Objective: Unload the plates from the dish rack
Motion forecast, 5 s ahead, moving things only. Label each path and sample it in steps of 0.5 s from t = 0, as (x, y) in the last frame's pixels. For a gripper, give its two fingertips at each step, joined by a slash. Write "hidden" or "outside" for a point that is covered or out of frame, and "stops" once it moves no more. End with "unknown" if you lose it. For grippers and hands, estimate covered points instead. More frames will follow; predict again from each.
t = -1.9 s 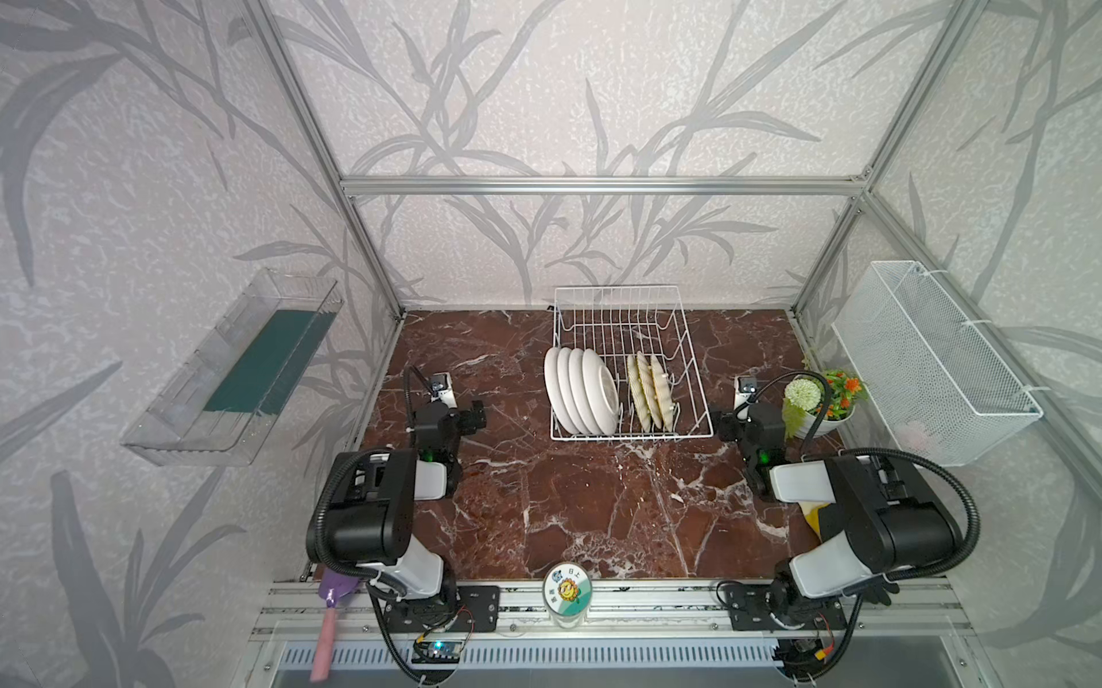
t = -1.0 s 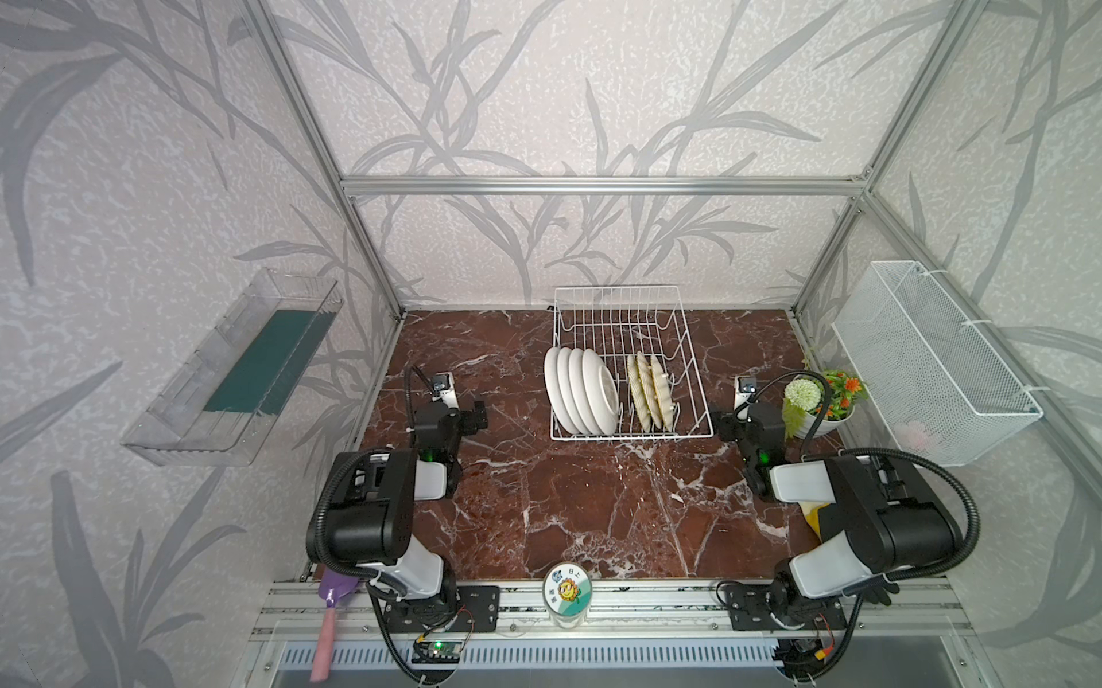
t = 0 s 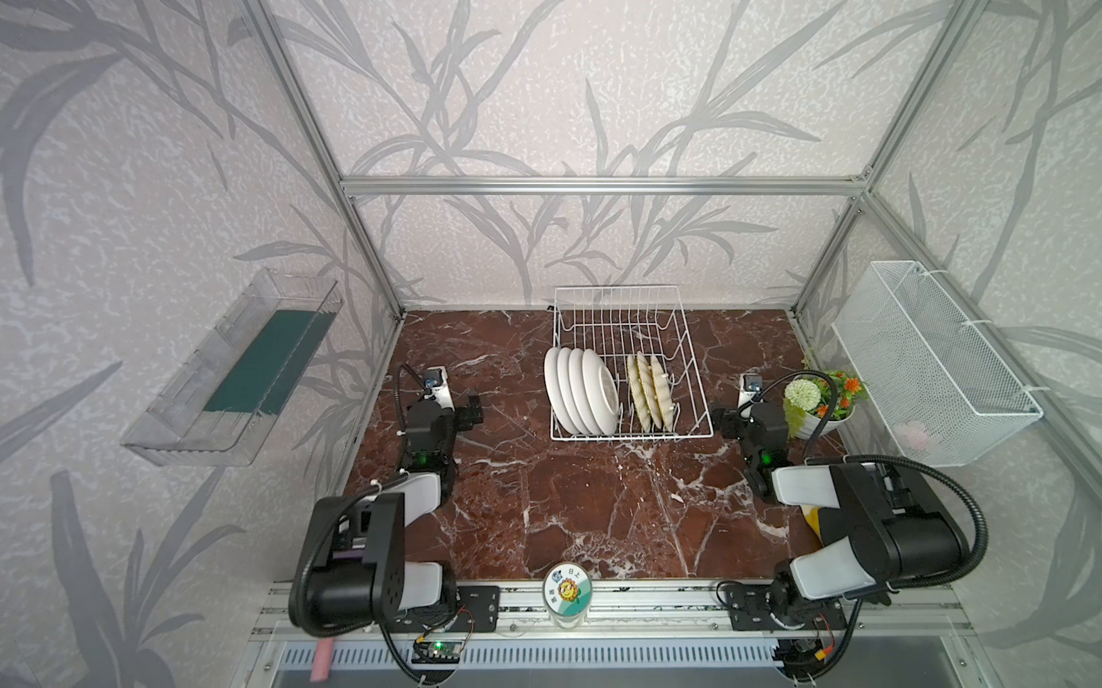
left gripper: (472, 396)/(480, 401) (474, 377)/(484, 376) (488, 364)/(499, 363) (518, 359)/(534, 368) (532, 368)/(546, 380) (542, 370)/(554, 380) (545, 367)/(557, 379) (547, 367)/(559, 379) (548, 368)/(560, 380) (553, 370)/(561, 382) (561, 373)/(567, 382)
right gripper: (713, 409)/(718, 421) (720, 398)/(722, 412) (721, 384)/(723, 402) (713, 368)/(720, 394) (689, 382)/(703, 409) stops

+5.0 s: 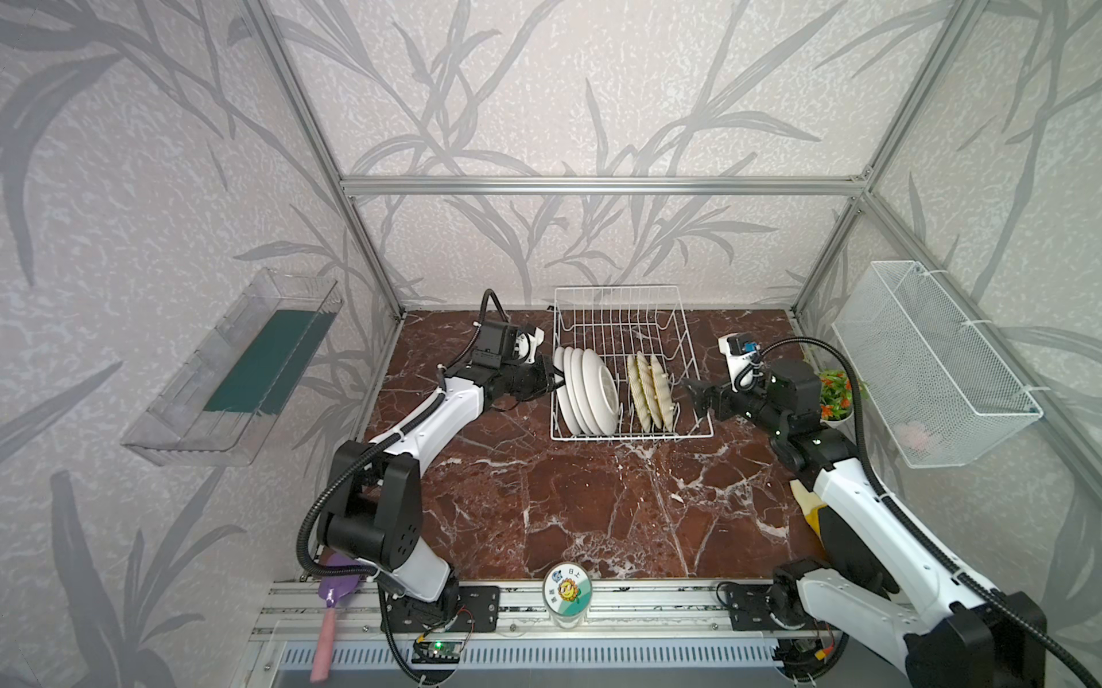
white plate with orange sunburst pattern: (567, 390) (567, 390) (567, 389) (563, 390) (561, 384) (556, 375) (546, 369) (544, 362) (537, 353) (533, 337) (534, 318)
left gripper: (561, 373)/(567, 382) (563, 375)/(567, 382) (564, 374)/(568, 379) (561, 375)/(567, 380) (560, 370)/(565, 375) (556, 361)/(561, 366) (548, 355)/(553, 360) (545, 350)/(549, 355) (539, 342)/(544, 347) (534, 328)/(540, 333) (537, 318)/(542, 323)
right gripper: (684, 382)/(697, 411) (684, 382)/(697, 411) (685, 380)/(697, 411) (684, 380)/(696, 411) (684, 380)/(696, 411) (685, 380)/(697, 411) (685, 381)/(697, 412) (683, 382)/(695, 413) (679, 383)/(693, 413) (678, 385)/(691, 413) (675, 361)/(692, 394)

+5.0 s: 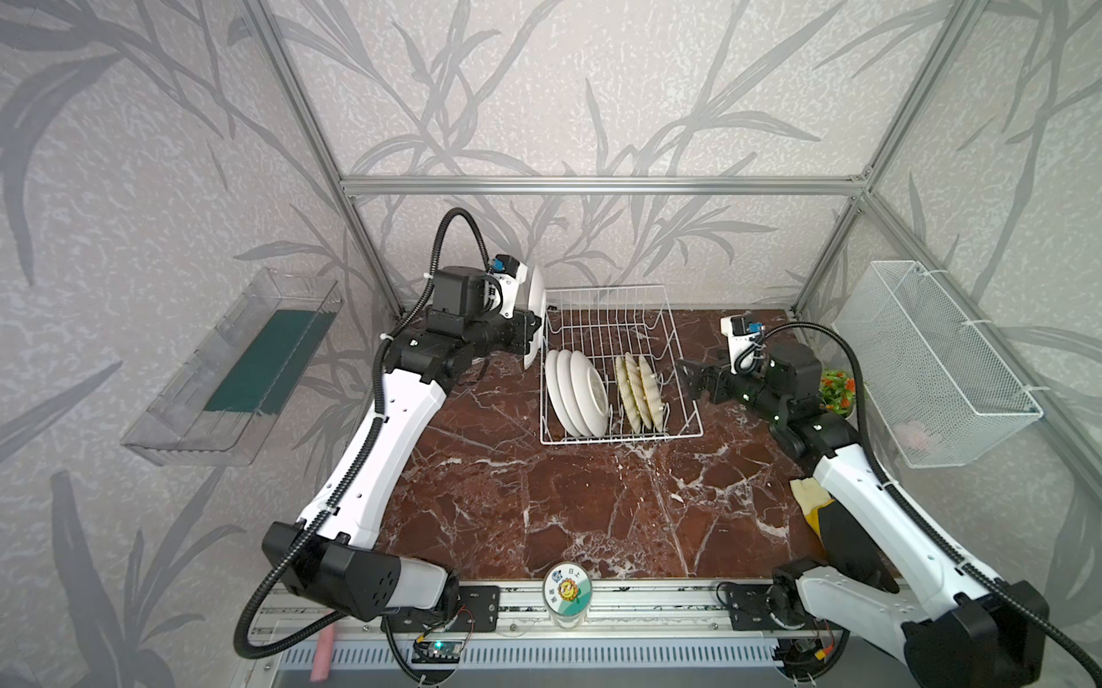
white plate with orange sunburst pattern: (534, 318) (567, 325) (593, 325) (611, 327) (613, 330) (621, 334) (646, 328) (642, 335) (635, 336) stops
left gripper: (537, 318)/(542, 323) (573, 353)/(580, 358) (594, 356)/(600, 361) (608, 359)/(613, 364) (612, 363)/(618, 368) (608, 364)/(615, 371) (573, 354)/(581, 361) (586, 337)/(595, 344) (599, 334)/(606, 340) stops
right gripper: (675, 361)/(692, 394) (687, 322)/(704, 354) (659, 312)/(674, 339) (643, 310)/(657, 332) (646, 319)/(659, 335) (653, 326)/(662, 336) (679, 319)/(686, 331) (674, 322)/(682, 333) (667, 320)/(676, 331) stops

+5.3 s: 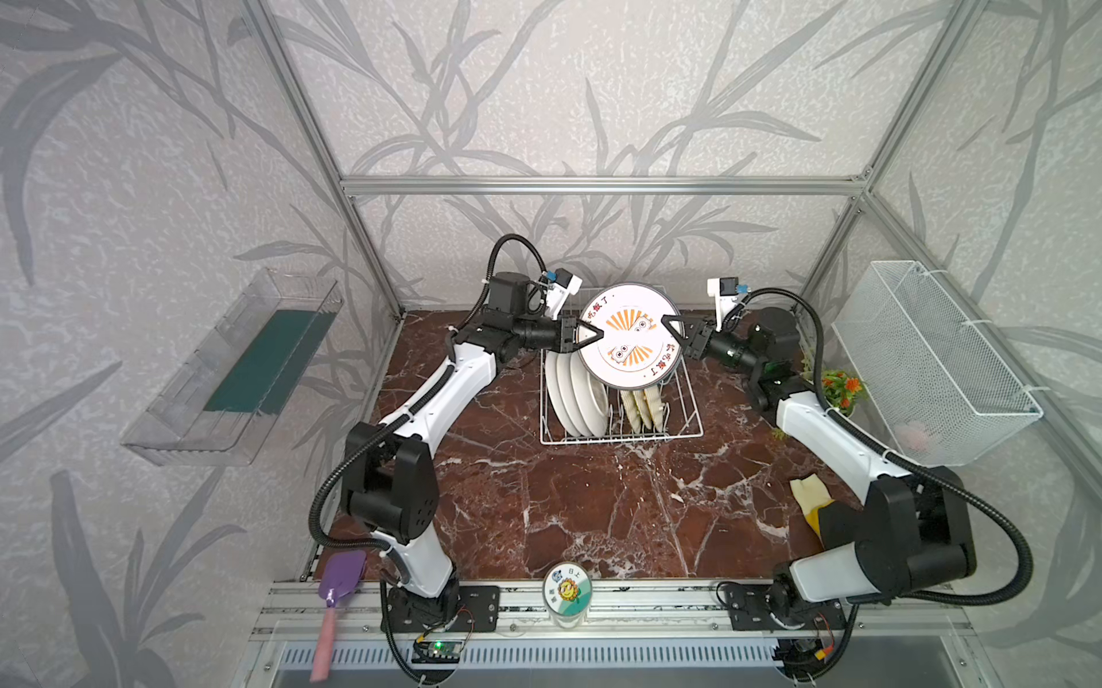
white plate with orange sunburst pattern: (628, 335) (627, 339) (608, 325) (529, 308) (490, 332) (481, 354) (481, 366) (479, 372) stops
left gripper: (601, 329)/(606, 334) (598, 335)/(603, 341) (580, 322)/(585, 328) (505, 314)/(512, 320) (470, 342)/(477, 347) (463, 364)/(470, 369) (464, 374)/(470, 379) (462, 378)/(468, 384) (461, 375)/(468, 385) (454, 372)/(466, 386) (467, 343)/(482, 357)
right gripper: (661, 316)/(672, 330) (656, 318)/(680, 351) (669, 330)/(684, 361) (647, 383)/(667, 411) (633, 399)/(657, 427) stops

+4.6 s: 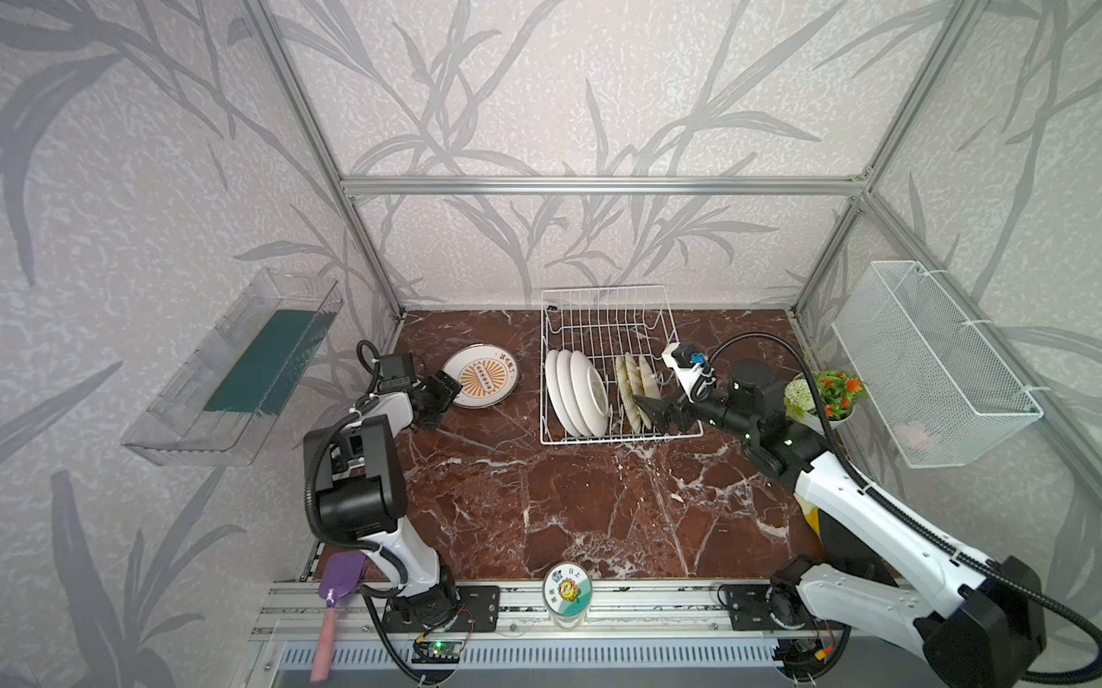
left gripper: (449, 373)/(463, 389) (472, 335)/(487, 349) (514, 348)/(531, 362) (540, 356)/(555, 370) (544, 361)/(557, 374) (546, 365)/(558, 378) (549, 366)/(559, 378) (557, 368)/(564, 378) stops

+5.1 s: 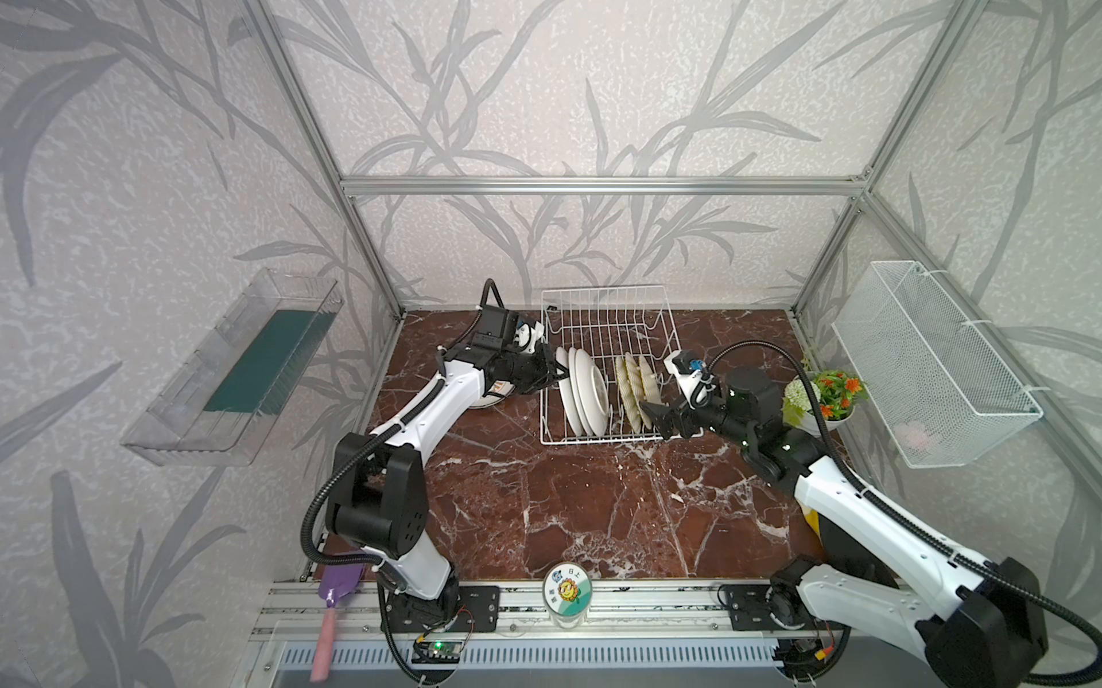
white plate with orange sunburst pattern: (568, 390) (568, 389) (568, 385) (566, 382) (562, 375) (554, 367) (545, 359) (533, 351) (511, 330) (532, 309) (580, 310)
left gripper: (565, 368)/(570, 375) (565, 365)/(570, 372) (565, 363)/(570, 370) (562, 360)/(567, 367) (559, 354)/(564, 361) (550, 347)/(556, 354) (541, 341)/(546, 348) (531, 333)/(536, 339) (512, 318)/(517, 323) (536, 311)/(542, 316) (577, 336)/(584, 341)
right gripper: (641, 402)/(663, 432) (641, 402)/(663, 432) (641, 402)/(663, 432) (641, 400)/(663, 431) (642, 399)/(663, 430) (642, 400)/(664, 431) (642, 400)/(664, 431) (642, 401)/(665, 432) (644, 393)/(665, 426) (669, 352)/(684, 386) (682, 318)/(698, 351)

